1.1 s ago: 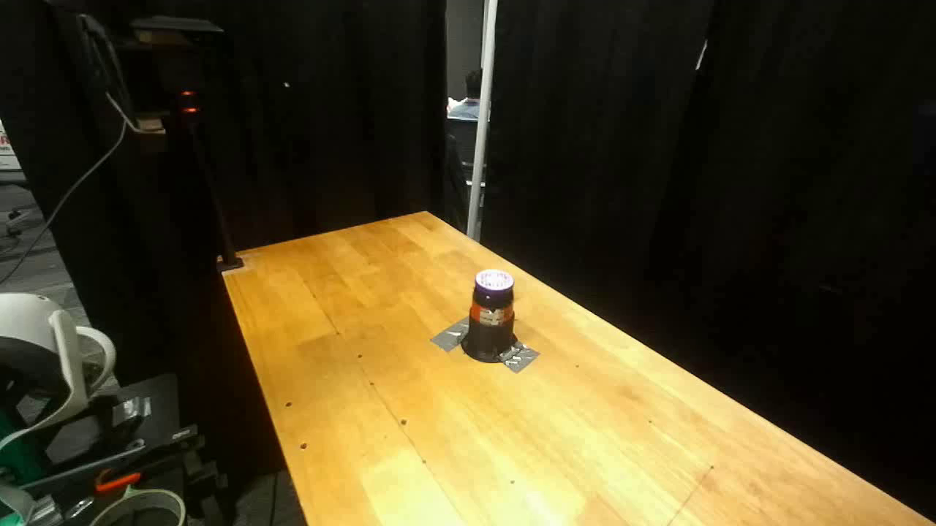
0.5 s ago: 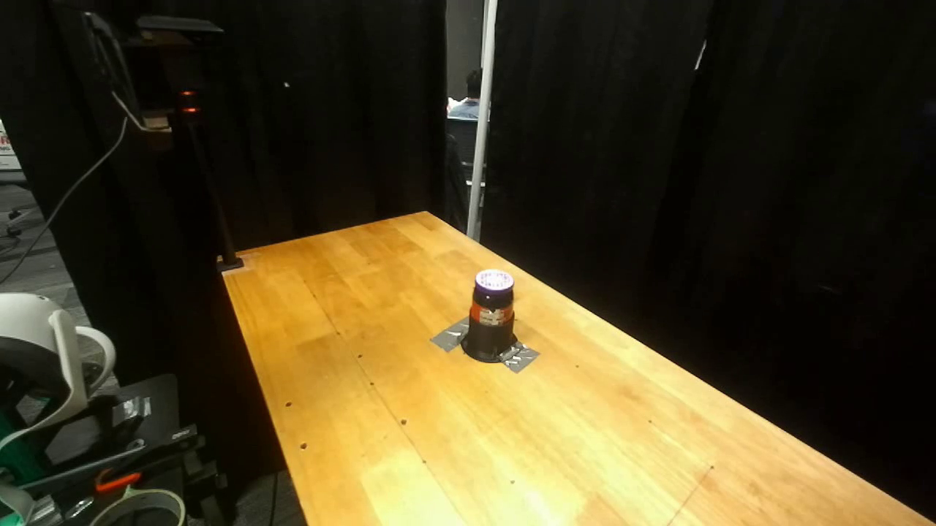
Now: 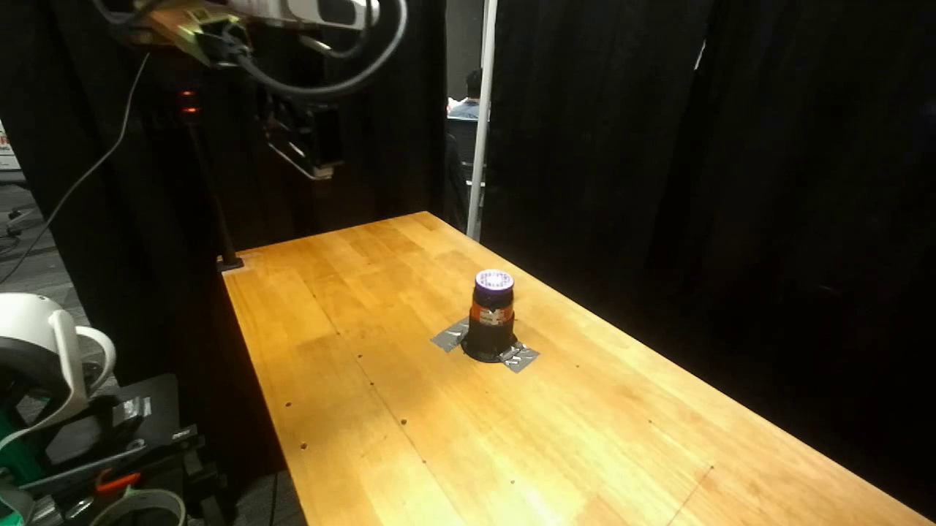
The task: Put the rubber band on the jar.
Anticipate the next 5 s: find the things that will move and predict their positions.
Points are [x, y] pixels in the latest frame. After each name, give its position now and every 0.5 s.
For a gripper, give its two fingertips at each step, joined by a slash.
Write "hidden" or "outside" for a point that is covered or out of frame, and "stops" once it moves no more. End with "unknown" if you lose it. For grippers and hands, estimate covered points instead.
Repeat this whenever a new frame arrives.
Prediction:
thin rubber band: [298, 162] [411, 201] [483, 243] [510, 264] [507, 278] [498, 281] [486, 285] [467, 287] [474, 294] [482, 296] [489, 294]
gripper: [322, 191]/[286, 163] [433, 225]/[393, 201] [506, 259]/[463, 242] [534, 280]/[492, 264] [528, 297]/[487, 277] [515, 310]/[475, 288] [508, 306]/[470, 285] [480, 313]/[445, 290] [469, 315]/[440, 295] [452, 315]/[442, 310] [476, 292]/[469, 291]

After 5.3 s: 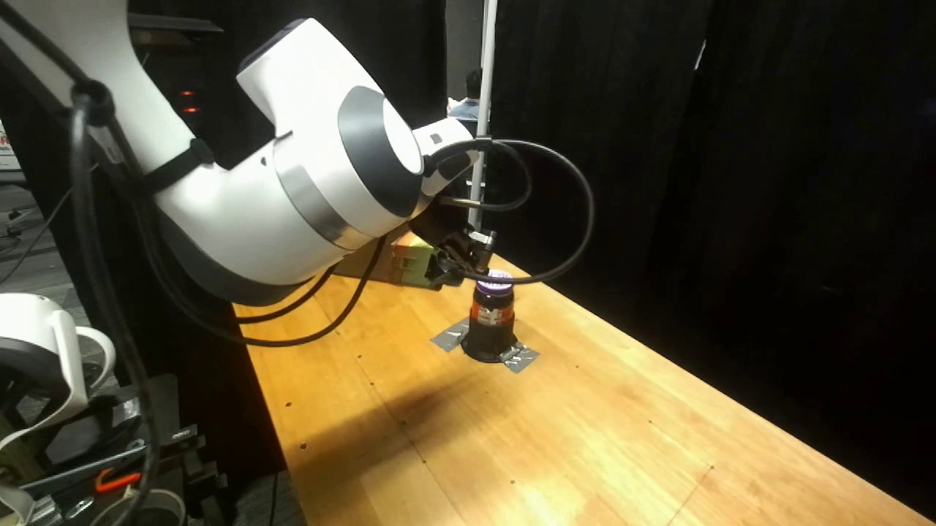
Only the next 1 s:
gripper: [483, 274]/[475, 273] [458, 297]/[450, 296] [450, 307]/[416, 306]

